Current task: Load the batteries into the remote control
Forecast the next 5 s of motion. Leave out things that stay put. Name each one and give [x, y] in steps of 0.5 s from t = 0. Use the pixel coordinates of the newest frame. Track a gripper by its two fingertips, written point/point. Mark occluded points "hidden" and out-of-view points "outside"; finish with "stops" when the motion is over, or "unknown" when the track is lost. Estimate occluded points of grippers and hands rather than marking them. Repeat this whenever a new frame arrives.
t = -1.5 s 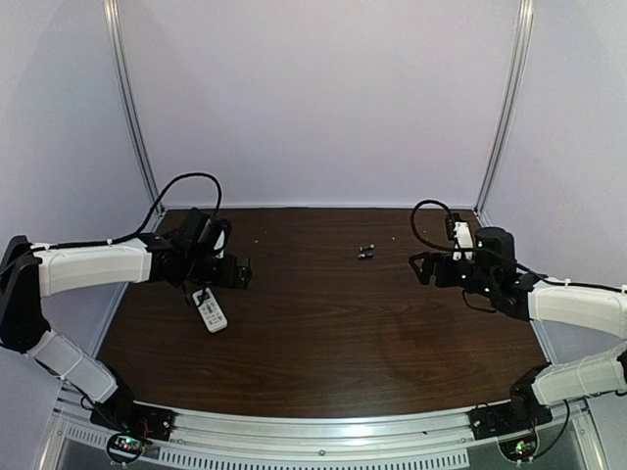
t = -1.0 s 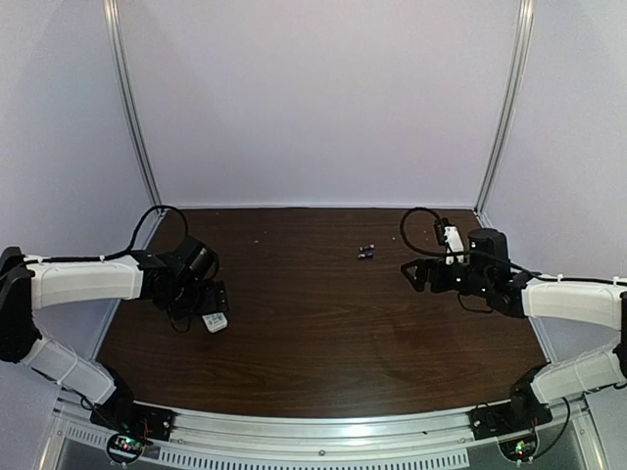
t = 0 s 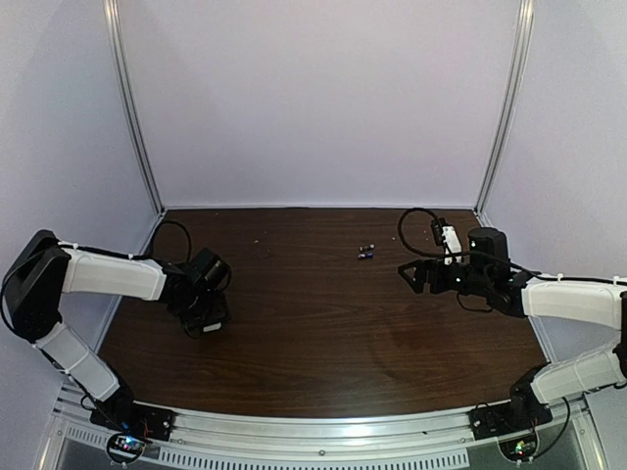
white remote control: [208, 309] [236, 296] [264, 283] [289, 295] [301, 349] [306, 375] [310, 387] [309, 382] [317, 332] [327, 300] [323, 317]
robot's left gripper: [200, 322]/[224, 315] [208, 317]/[226, 313] [247, 287]/[263, 289] [281, 308]/[283, 315] [290, 366]/[281, 374] [295, 386]/[284, 393] [299, 397]/[287, 403] [304, 390]/[282, 405] [262, 282]/[263, 318] [251, 282]/[270, 328] [288, 301]/[296, 349]
robot's right gripper: [399, 270]/[426, 265] [398, 268]/[424, 263] [378, 262]/[396, 254] [369, 294]/[376, 256] [362, 362]/[357, 309] [350, 389]/[341, 340] [342, 396]/[334, 365] [338, 389]/[335, 376] [337, 342]/[338, 331] [346, 305]/[348, 301] [344, 320]/[345, 318]

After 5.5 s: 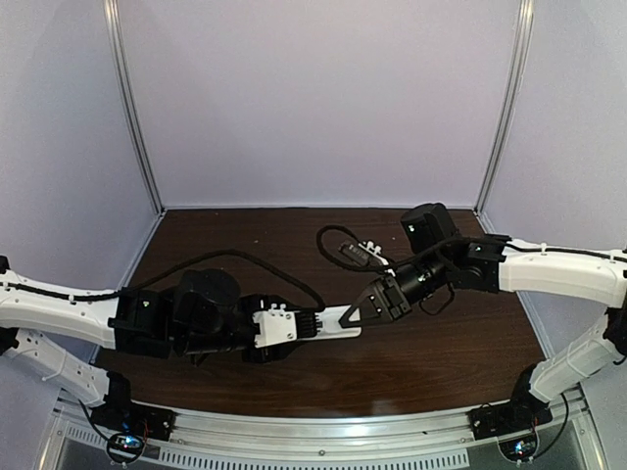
white remote control: [322, 323] [322, 288] [317, 271] [319, 266] [319, 265] [323, 269] [331, 285] [334, 305] [333, 311] [333, 314] [331, 317]
white battery cover: hidden [309, 286] [304, 281] [308, 278] [309, 277] [314, 280] [323, 295] [327, 317] [326, 324] [326, 327] [324, 331]
robot's left gripper: [300, 309]/[304, 339] [300, 286]/[313, 311] [293, 278]/[312, 296] [299, 275]/[320, 291] [301, 277]/[322, 292] [290, 273]/[324, 300] [273, 265]/[298, 312] [296, 302]/[303, 348] [309, 297]/[318, 340] [311, 296]/[320, 340] [316, 301]/[323, 347]
robot's right gripper: [341, 324]/[341, 323] [348, 274]/[353, 274] [348, 238]/[358, 245] [327, 249]/[334, 254] [325, 248]/[328, 251] [325, 247]/[327, 249] [334, 267]/[336, 269] [334, 285]/[336, 287] [331, 292]/[332, 294] [330, 296]/[332, 298] [328, 298]/[331, 300]

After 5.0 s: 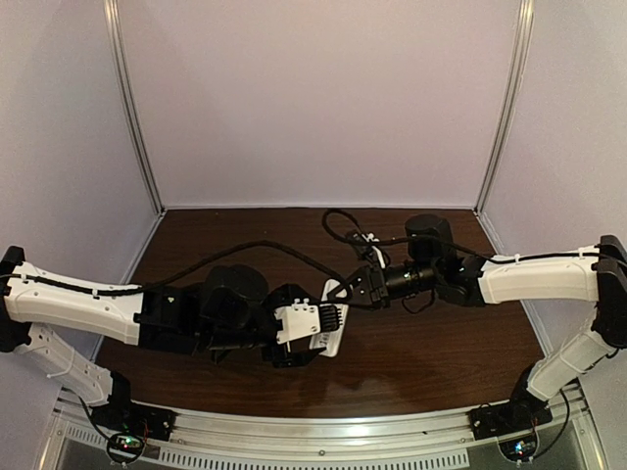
white remote control: [331, 317] [330, 318] [329, 316] [330, 320] [329, 318] [328, 316] [328, 316] [328, 318] [337, 310] [364, 287] [376, 291]
white battery cover: [324, 331] [322, 331] [319, 329] [324, 332] [324, 330] [321, 330] [320, 329] [318, 324] [298, 346] [252, 410] [252, 410]
robot's left gripper: [317, 302]/[323, 347] [316, 303]/[322, 346] [314, 299]/[321, 341] [301, 263]/[317, 305] [310, 290]/[318, 342] [315, 298]/[320, 348] [313, 296]/[319, 342] [311, 292]/[318, 338] [289, 260]/[307, 306] [269, 273]/[292, 310] [251, 341]/[270, 359]
robot's right gripper: [328, 298]/[330, 300] [326, 300]/[328, 301] [324, 297]/[326, 299] [325, 303]/[329, 304] [327, 298]/[330, 299] [325, 296]/[328, 298] [324, 297]/[327, 299] [323, 296]/[326, 298] [331, 295]/[334, 297] [367, 270]/[371, 273] [378, 273]/[382, 275]

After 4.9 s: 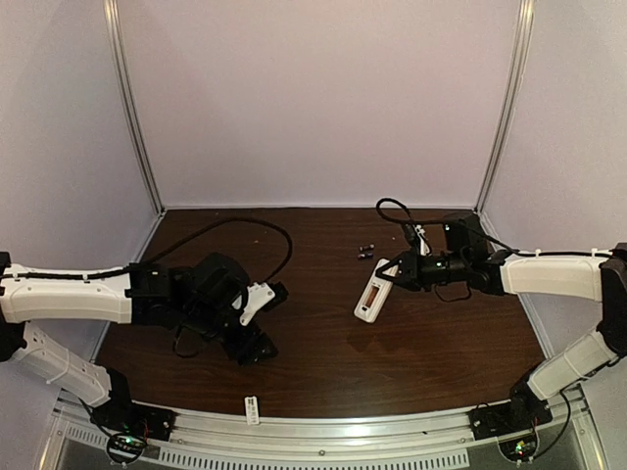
robot's left gripper: [258, 333]/[276, 354] [231, 375]/[251, 380] [235, 392]/[250, 394] [245, 397]/[255, 399] [251, 403]/[254, 404] [252, 403]/[252, 403] [249, 401]/[249, 401] [251, 403]/[251, 403] [251, 405]/[251, 405] [247, 405]/[248, 405] [236, 404]/[236, 404]

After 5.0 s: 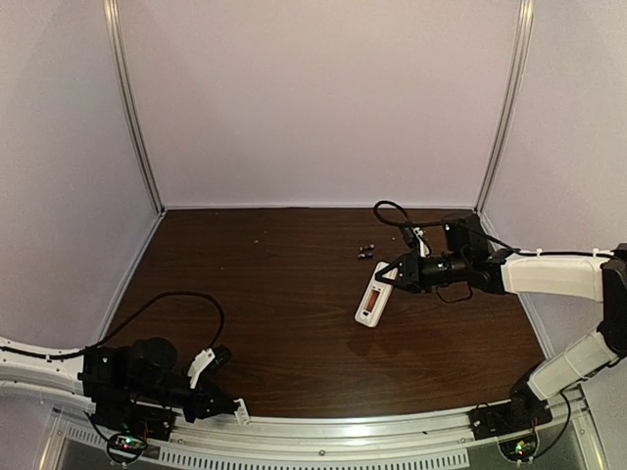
white battery cover: [241, 411] [247, 414] [251, 417] [255, 415] [255, 415] [257, 416] [258, 419] [258, 418] hidden hidden hidden
robot's left gripper: [236, 404]/[236, 404] [244, 409]/[245, 409] [261, 394]/[264, 407] [251, 394]/[260, 414] [253, 412]/[256, 418] [258, 417]/[258, 418] [258, 421]/[258, 421] [257, 417]/[257, 418] [259, 419]/[259, 419] [268, 419]/[268, 420] [296, 364]/[299, 387]

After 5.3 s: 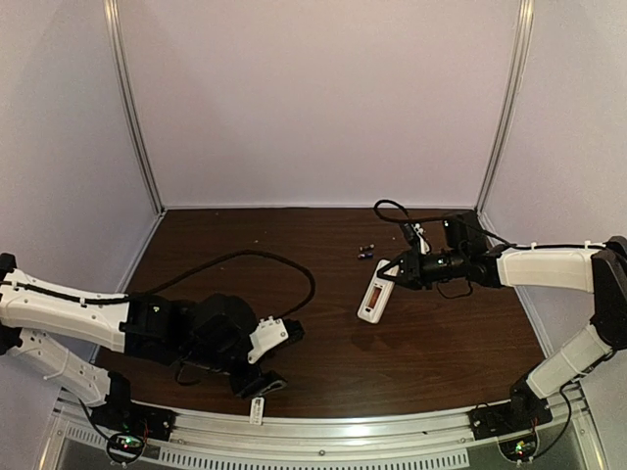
robot's left gripper: [274, 356]/[286, 383] [239, 387]/[251, 395] [250, 391]/[259, 395] [257, 397]/[263, 399] [261, 402]/[261, 402] [258, 399]/[258, 399] [256, 399]/[256, 399] [253, 398]/[253, 398] [242, 398]/[242, 398] [250, 398]/[250, 398] [251, 401]/[251, 402]

